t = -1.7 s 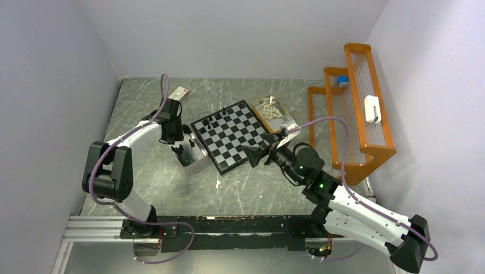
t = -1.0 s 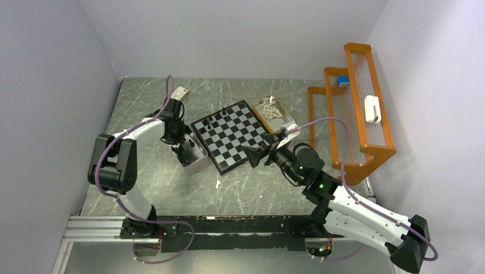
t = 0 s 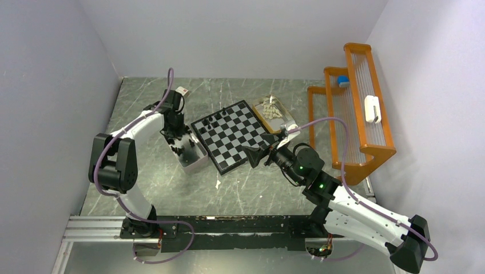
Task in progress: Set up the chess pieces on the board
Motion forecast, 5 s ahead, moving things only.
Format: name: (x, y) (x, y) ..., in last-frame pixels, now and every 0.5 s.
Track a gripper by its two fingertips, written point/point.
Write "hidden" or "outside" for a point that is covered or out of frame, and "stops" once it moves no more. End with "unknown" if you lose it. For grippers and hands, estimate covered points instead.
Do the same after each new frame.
black chess piece: (179, 139) hidden hidden hidden hidden (222, 120) stops
robot's left gripper: (179, 137)/(181, 137) (194, 119)/(196, 119) (222, 113)/(224, 114) (224, 116)/(225, 117) (224, 117)/(225, 118) (223, 120)/(224, 120) (222, 120)/(225, 121) (221, 119)/(225, 121) (220, 112)/(224, 113) (193, 122)/(199, 122) (179, 129)/(184, 127)

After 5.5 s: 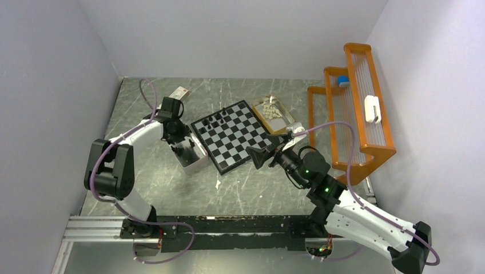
robot's left gripper: (185, 138)/(188, 135) (187, 141)/(190, 138) (188, 141)/(191, 138) (187, 142)/(190, 139) (188, 142)/(189, 141) (186, 129)/(187, 128) (208, 126)/(208, 125) (198, 129)/(202, 129) (181, 127)/(201, 129) (170, 128)/(192, 130) (173, 128)/(193, 131)
robot's right gripper: (248, 146)/(267, 135) (247, 146)/(267, 135) (247, 146)/(266, 135) (246, 146)/(265, 136) (242, 148)/(261, 137) (229, 144)/(246, 136) (213, 136)/(227, 130) (238, 132)/(254, 131) (261, 150)/(274, 151) (272, 148)/(286, 151) (276, 139)/(283, 142)

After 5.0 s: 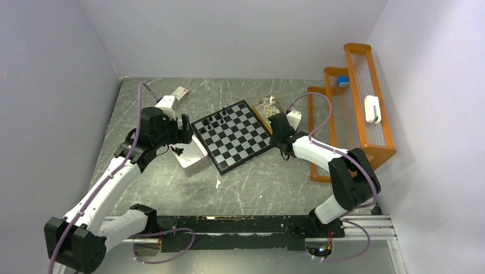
robot's left gripper: (173, 128)/(193, 131) (174, 128)/(194, 131) (175, 128)/(194, 131) (176, 128)/(194, 131) (182, 130)/(196, 132) (205, 132)/(216, 134) (220, 138)/(228, 138) (224, 140)/(228, 139) (225, 141)/(227, 140) (226, 143)/(228, 142) (227, 139)/(228, 137)
robot's right gripper: (275, 139)/(283, 142) (280, 138)/(285, 139) (280, 142)/(284, 142) (279, 140)/(280, 140) (280, 139)/(281, 139) (246, 142)/(246, 142) (228, 144)/(229, 144) (225, 145)/(225, 145) (226, 144)/(226, 144) (226, 146)/(231, 144) (225, 141)/(230, 139)

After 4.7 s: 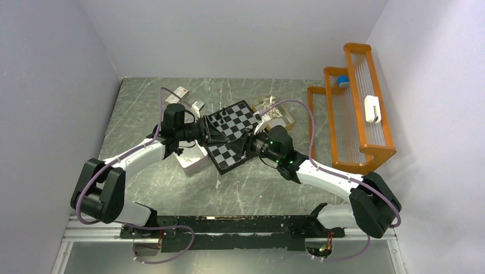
robot's left gripper: (227, 142)/(228, 140) (227, 139)/(228, 136) (227, 137)/(227, 135) (210, 123)/(222, 120) (183, 125)/(202, 132) (176, 126)/(196, 133) stops
robot's right gripper: (227, 144)/(231, 142) (226, 142)/(230, 140) (228, 139)/(229, 139) (233, 122)/(234, 122) (230, 109)/(232, 109) (229, 114)/(230, 113) (234, 114)/(235, 114) (232, 112)/(234, 111) (232, 113)/(233, 112) (230, 112)/(233, 111) (233, 119)/(237, 117)

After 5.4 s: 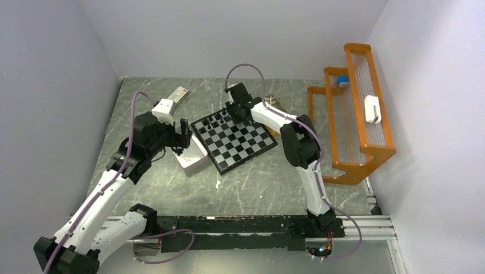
robot's left gripper: (169, 127)/(191, 132) (166, 128)/(188, 131) (167, 128)/(187, 131) (183, 129)/(197, 130) (207, 119)/(215, 120) (216, 121)/(221, 123) (218, 123)/(221, 123) (217, 125)/(222, 127) (220, 128)/(222, 128) (222, 130)/(223, 129) (226, 127)/(227, 126)
robot's right gripper: (234, 121)/(239, 119) (236, 122)/(240, 121) (237, 122)/(239, 121) (238, 126)/(239, 125) (228, 133)/(229, 133) (222, 132)/(222, 132) (221, 131)/(221, 130) (221, 130)/(222, 130) (222, 132)/(222, 131) (226, 129)/(231, 127) (226, 129)/(231, 126)

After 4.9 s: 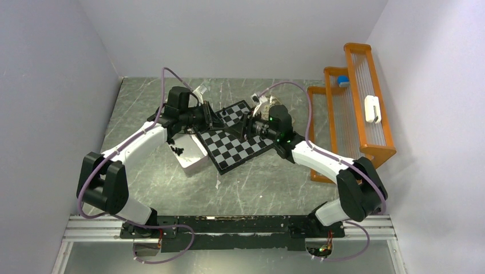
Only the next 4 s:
robot's left gripper: (226, 128)/(227, 127) (228, 127)/(229, 126) (228, 129)/(229, 128) (213, 130)/(226, 123) (185, 125)/(204, 125) (174, 128)/(195, 131) stops
robot's right gripper: (225, 129)/(231, 127) (228, 128)/(231, 126) (230, 128)/(230, 128) (231, 119)/(232, 119) (227, 106)/(228, 106) stops

